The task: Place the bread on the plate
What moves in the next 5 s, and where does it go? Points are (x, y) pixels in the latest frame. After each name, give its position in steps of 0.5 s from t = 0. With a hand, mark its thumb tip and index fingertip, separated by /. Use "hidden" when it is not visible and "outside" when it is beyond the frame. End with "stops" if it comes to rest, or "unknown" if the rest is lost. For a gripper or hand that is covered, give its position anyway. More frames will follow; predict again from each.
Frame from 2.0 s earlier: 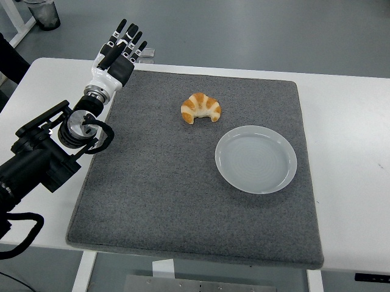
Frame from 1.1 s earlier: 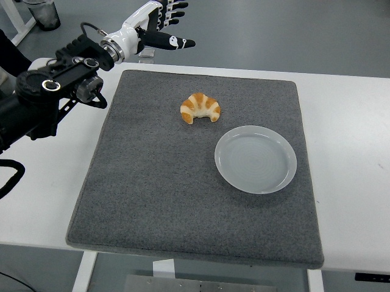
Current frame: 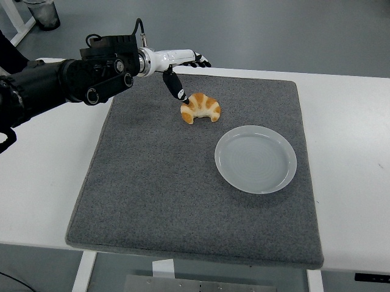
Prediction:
croissant bread: (200, 108) (200, 108) (200, 107) (199, 104) (199, 106) (199, 108) (199, 107) (215, 90) (248, 48) (288, 60) (302, 101)
black and white robot hand: (188, 103)/(210, 66) (202, 125)/(220, 89) (197, 117)/(212, 87) (194, 113)/(208, 89) (194, 118)/(209, 96) (195, 118)/(210, 99) (195, 116)/(210, 98) (211, 100)/(227, 81) (241, 59)/(263, 38) (280, 71)/(309, 50) (293, 108)/(328, 94)

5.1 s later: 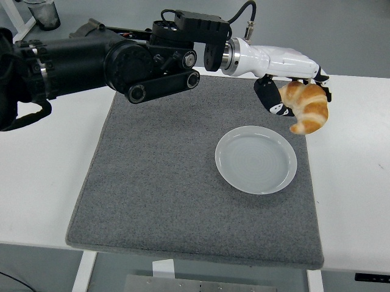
croissant bread: (303, 106) (275, 140) (259, 155) (251, 157) (246, 155) (249, 156) stops
black and white robot hand: (294, 114)/(330, 100) (267, 145)/(298, 136) (251, 159)/(280, 152) (244, 162)/(272, 154) (239, 159)/(266, 151) (241, 163)/(271, 150) (273, 136)/(315, 96) (250, 39)/(257, 27) (163, 1)/(149, 0) (143, 13)/(128, 4) (127, 32)/(115, 25)

